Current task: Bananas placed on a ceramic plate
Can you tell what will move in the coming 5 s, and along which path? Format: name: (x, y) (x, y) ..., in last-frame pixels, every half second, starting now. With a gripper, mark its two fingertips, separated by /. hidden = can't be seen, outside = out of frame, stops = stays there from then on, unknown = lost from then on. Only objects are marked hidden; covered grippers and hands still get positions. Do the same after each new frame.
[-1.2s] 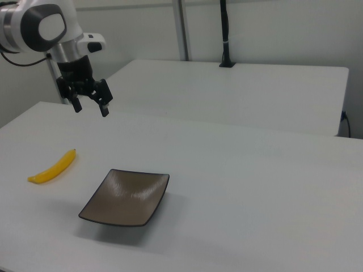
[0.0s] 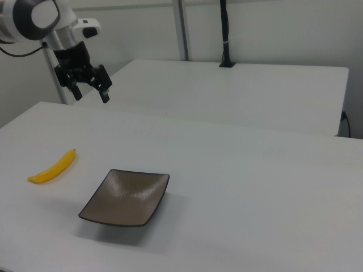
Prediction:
yellow banana: (55, 169) (55, 169) (55, 169) (55, 169) (55, 169) (55, 169) (55, 169) (57, 168) (53, 152) (49, 133) (53, 119)
gripper: (106, 102)/(82, 100) (90, 91)/(67, 88) (61, 108)/(41, 103) (57, 129)/(38, 125) (63, 146)/(46, 143) (68, 158)/(52, 155) (72, 167)/(57, 164) (70, 169)/(61, 167) (67, 166)/(62, 165) (59, 140)/(53, 138) (67, 116)/(61, 115)

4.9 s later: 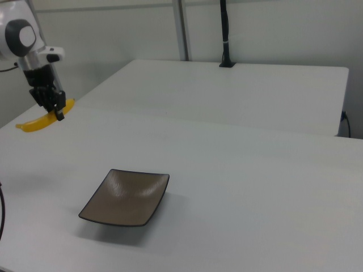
yellow banana: (47, 119) (73, 120) (93, 145) (108, 169) (115, 182) (122, 195) (123, 198) (122, 200) stops
gripper: (62, 121)/(55, 119) (88, 119)/(81, 117) (109, 151)/(102, 148) (126, 178)/(119, 175) (137, 193)/(131, 189) (137, 199)/(131, 195) (142, 200)/(127, 190) (140, 157)/(122, 147) (114, 110)/(94, 101) (118, 109)/(92, 105) (118, 112)/(90, 108)

